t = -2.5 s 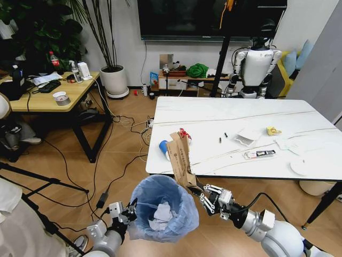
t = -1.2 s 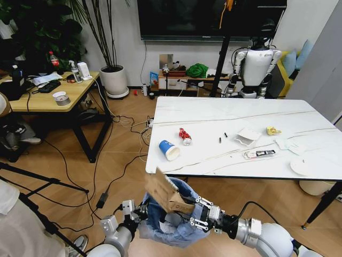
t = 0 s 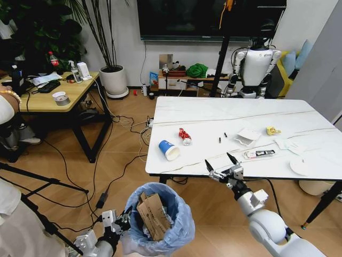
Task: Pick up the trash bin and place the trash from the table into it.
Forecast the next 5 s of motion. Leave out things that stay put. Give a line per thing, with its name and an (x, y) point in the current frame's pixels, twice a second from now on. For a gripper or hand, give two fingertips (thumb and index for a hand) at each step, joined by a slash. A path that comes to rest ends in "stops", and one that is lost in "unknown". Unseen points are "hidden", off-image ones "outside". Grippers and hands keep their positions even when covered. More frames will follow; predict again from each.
trash bin with blue liner: (159, 219) (154, 220) (150, 221) (151, 222) (152, 222) (151, 221) (151, 221) (152, 218) (155, 214) (157, 211) (156, 210)
brown paper bag: (154, 216) (149, 216) (145, 217) (146, 219) (146, 219) (146, 218) (145, 218) (147, 215) (150, 211) (152, 208) (152, 207)
blue paper cup: (169, 150) (169, 150) (169, 150) (170, 149) (170, 148) (168, 149) (170, 148) (173, 144) (178, 138) (183, 141) (176, 170)
robot's left gripper: (131, 208)/(131, 208) (125, 211)/(125, 211) (123, 210)/(123, 210) (124, 212)/(124, 212) (124, 212)/(124, 212) (123, 211)/(123, 211) (123, 211)/(123, 211) (124, 211)/(124, 211) (125, 208)/(125, 208) (129, 201)/(129, 201) (130, 199)/(130, 199)
robot's right gripper: (226, 154)/(207, 161) (207, 150)/(191, 157) (178, 156)/(164, 163) (170, 149)/(155, 156) (182, 155)/(168, 162) (174, 151)/(160, 157) (168, 150)/(155, 156) (165, 150)/(160, 152) (164, 143)/(164, 143) (184, 151)/(184, 151) (169, 185)/(168, 185)

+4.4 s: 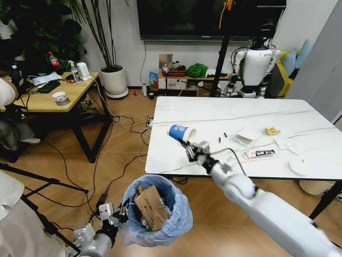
trash bin with blue liner: (157, 210) (156, 210) (157, 208) (155, 216) (153, 221) (152, 220) (151, 220) (151, 219) (151, 219) (152, 215) (154, 212)
brown paper bag: (152, 207) (152, 208) (153, 206) (149, 213) (146, 218) (145, 218) (144, 217) (144, 217) (144, 216) (145, 213) (147, 209)
blue paper cup: (182, 133) (179, 165) (162, 188) (161, 204) (160, 213) (159, 213) (158, 212) (158, 212) (158, 212) (159, 208) (161, 204)
robot's left gripper: (129, 201)/(129, 201) (130, 201)/(130, 201) (131, 199)/(131, 199) (130, 203)/(130, 203) (125, 210)/(125, 210) (124, 210)/(124, 210) (123, 210)/(123, 210) (123, 209)/(124, 209) (124, 209)/(124, 209) (124, 208)/(124, 208) (131, 196)/(132, 196)
robot's right gripper: (181, 141)/(181, 141) (175, 177)/(175, 177) (165, 198)/(165, 198) (171, 185)/(166, 196) (195, 144)/(180, 152) (186, 135)/(171, 139) (193, 137)/(178, 140) (196, 138)/(182, 141) (192, 139)/(182, 141) (190, 137)/(184, 138) (207, 129)/(200, 131)

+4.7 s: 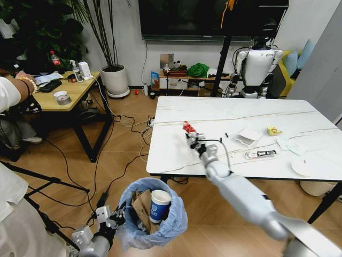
trash bin with blue liner: (153, 213) (155, 211) (157, 208) (159, 206) (159, 205) (159, 205) (156, 208) (154, 211) (152, 213) (152, 216) (153, 216)
brown paper bag: (145, 210) (148, 208) (150, 205) (152, 202) (152, 202) (151, 202) (148, 204) (146, 206) (144, 207) (144, 210) (145, 210)
blue paper cup: (159, 206) (161, 203) (164, 200) (166, 198) (166, 198) (166, 198) (163, 200) (161, 202) (159, 204) (160, 207) (161, 207)
crushed red can: (190, 130) (181, 145) (173, 161) (165, 177) (161, 193) (157, 208) (153, 214) (151, 216) (148, 218) (149, 221) (150, 222)
long black and white wrapper: (260, 154) (260, 154) (260, 154) (260, 154) (260, 154) (260, 154) (260, 154) (260, 154) (260, 154) (260, 154) (251, 154)
clear plastic tray: (247, 137) (247, 137) (247, 137) (247, 137) (247, 137) (247, 137) (247, 137) (247, 137) (247, 137) (247, 137) (240, 137)
human hand: (21, 72)/(33, 77) outside outside outside outside outside (14, 78)/(25, 82) (22, 84)/(34, 88) (18, 89)/(36, 95) (20, 93)/(36, 99) (14, 96)/(26, 103)
robot's left gripper: (125, 203)/(125, 203) (134, 197)/(134, 197) (133, 197)/(133, 197) (132, 197)/(132, 197) (132, 197)/(132, 197) (132, 198)/(132, 198) (128, 200)/(128, 200) (126, 202)/(126, 202) (123, 203)/(123, 203) (123, 206)/(124, 206) (124, 208)/(124, 208)
robot's right gripper: (195, 133)/(188, 134) (200, 131)/(193, 134) (179, 156)/(173, 163) (174, 178)/(168, 188) (167, 181)/(162, 191) (172, 175)/(161, 196) (208, 143)/(194, 153) (255, 146)/(238, 151) (269, 161)/(250, 166) (263, 170)/(245, 174) (261, 173)/(244, 177)

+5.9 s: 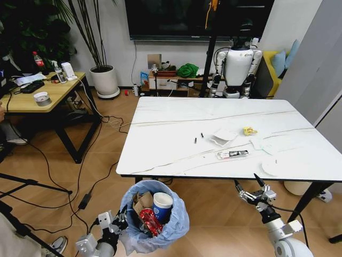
trash bin with blue liner: (154, 216) (155, 218) (154, 219) (152, 219) (149, 220) (147, 220) stops
brown paper bag: (146, 210) (147, 212) (146, 213) (144, 213) (141, 214) (139, 214) (137, 216) (138, 214) stops
blue paper cup: (162, 207) (162, 209) (162, 210) (159, 210) (157, 211) (155, 211) (154, 214) (155, 212) stops
crushed red can: (151, 222) (152, 223) (151, 225) (148, 226) (146, 226) (143, 227) (141, 229) (141, 227) stops
long black and white wrapper: (233, 155) (224, 154) (217, 154) (215, 154) (213, 154) stops
clear plastic tray: (223, 138) (216, 137) (209, 137) (208, 137) (206, 137) stops
robot's left gripper: (126, 207)/(126, 207) (127, 208)/(127, 208) (127, 209)/(127, 209) (127, 209)/(127, 209) (123, 212)/(123, 212) (118, 212)/(118, 212) (116, 211)/(117, 211) (118, 208)/(118, 208) stops
robot's right gripper: (254, 175)/(237, 180) (255, 175)/(239, 180) (256, 174)/(239, 179) (255, 173)/(239, 179) (242, 160)/(227, 170) (223, 151)/(212, 164) (221, 146)/(212, 159) (222, 148)/(213, 161) (221, 146)/(214, 159) stops

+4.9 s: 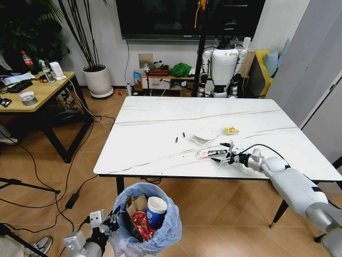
trash bin with blue liner: (146, 220) (146, 219) (147, 219) (148, 217) (150, 216) (153, 215) (155, 214) (155, 212) (155, 210) stops
brown paper bag: (139, 214) (140, 213) (141, 213) (142, 211) (143, 210) (146, 209) (149, 209) (149, 208) (148, 206) stops
blue paper cup: (156, 211) (156, 211) (157, 211) (158, 209) (159, 208) (161, 207) (164, 206) (164, 205) (163, 203) stops
crushed red can: (143, 226) (143, 225) (144, 225) (145, 223) (147, 222) (149, 220) (152, 220) (152, 218) (151, 216) stops
long black and white wrapper: (212, 154) (211, 153) (209, 152) (203, 149) (197, 147) (182, 162) (166, 182) (164, 188) (167, 191) (168, 193) (168, 194)
robot's left gripper: (120, 208)/(120, 208) (120, 208)/(120, 208) (120, 208)/(120, 208) (121, 205)/(121, 205) (123, 204)/(123, 204) (127, 206)/(127, 206) (129, 204)/(129, 204) (129, 202)/(129, 202) (129, 201)/(129, 201) stops
robot's right gripper: (220, 145)/(213, 158) (219, 148)/(214, 158) (217, 153)/(216, 155) (215, 151)/(215, 151) (210, 144)/(210, 144) (190, 177)/(190, 177) (175, 184)/(175, 184) (177, 185)/(177, 186) (177, 182)/(179, 194) (182, 171)/(185, 196) (197, 161)/(197, 183)

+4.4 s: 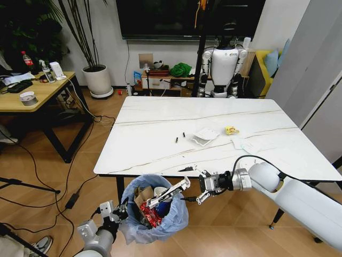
clear plastic tray: (205, 137) (205, 137) (205, 137) (205, 137) (205, 137) (205, 137) (205, 137) (204, 137) (205, 137) (208, 137) (216, 133)
robot's right gripper: (181, 173)/(183, 197) (196, 162)/(196, 184) (198, 152)/(195, 173) (207, 137)/(199, 152) (210, 127)/(200, 140) (208, 129)/(199, 141) (209, 130)/(201, 141) (206, 132)/(202, 137) (204, 138)/(204, 138) (212, 134)/(212, 134) (220, 131)/(220, 131)

